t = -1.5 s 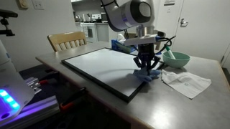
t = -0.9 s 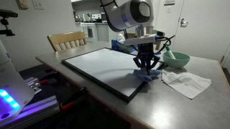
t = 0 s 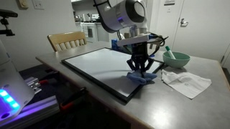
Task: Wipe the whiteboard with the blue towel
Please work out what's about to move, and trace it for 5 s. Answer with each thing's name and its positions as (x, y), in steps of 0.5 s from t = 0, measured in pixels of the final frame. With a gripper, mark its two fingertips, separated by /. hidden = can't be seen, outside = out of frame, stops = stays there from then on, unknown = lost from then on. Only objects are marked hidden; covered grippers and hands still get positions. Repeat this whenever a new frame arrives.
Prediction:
blue towel: (141, 77) (135, 76) (130, 74) (124, 72) (123, 71) (119, 68) (114, 64) (109, 63) (105, 61) (101, 59) (96, 57)
gripper: (142, 79)/(139, 79) (139, 80)/(136, 79) (134, 76)/(132, 75) (126, 73)/(123, 73) (125, 73)/(122, 72) (121, 69)/(119, 69) (112, 65)/(110, 64) (108, 63)/(106, 62) (107, 62)/(105, 62) (102, 60)/(100, 60) (97, 58)/(95, 58)

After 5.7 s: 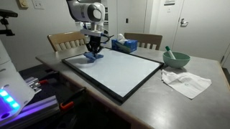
blue towel: (93, 57) (84, 55) (81, 53) (80, 53) (74, 54) (70, 55) (71, 55) (73, 56) (75, 56) (77, 57) (78, 58)
gripper: (94, 58)/(92, 57) (85, 56)/(84, 56) (82, 54)/(81, 53) (82, 54)/(81, 53) (77, 55)/(76, 54) (72, 56)/(71, 56) (73, 57)/(71, 56) (75, 57)/(74, 56) (78, 57)/(77, 56) (80, 58)/(78, 57) (80, 59)/(79, 58)

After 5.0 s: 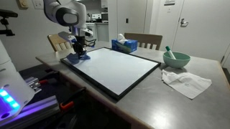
blue towel: (78, 58) (77, 58) (78, 59) (82, 61) (85, 63) (85, 63) (89, 64) (96, 68) (102, 72) (104, 74) (109, 75)
gripper: (80, 59)/(79, 58) (80, 60)/(79, 59) (81, 60)/(80, 59) (85, 62)/(83, 61) (87, 64)/(86, 63) (88, 64)/(86, 63) (92, 65)/(91, 64) (100, 69)/(98, 68) (106, 74)/(104, 73) (107, 75)/(106, 73) (112, 76)/(110, 74)

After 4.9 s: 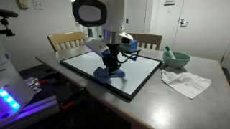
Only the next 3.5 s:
blue towel: (107, 75) (115, 77) (129, 82) (131, 83) (132, 83) (132, 82) (130, 82) (129, 82)
gripper: (111, 75)/(109, 74) (119, 79)/(117, 77) (131, 83)/(129, 82) (138, 82)/(135, 81) (138, 82)/(135, 81) (138, 84)/(125, 80) (135, 75)/(120, 70) unknown

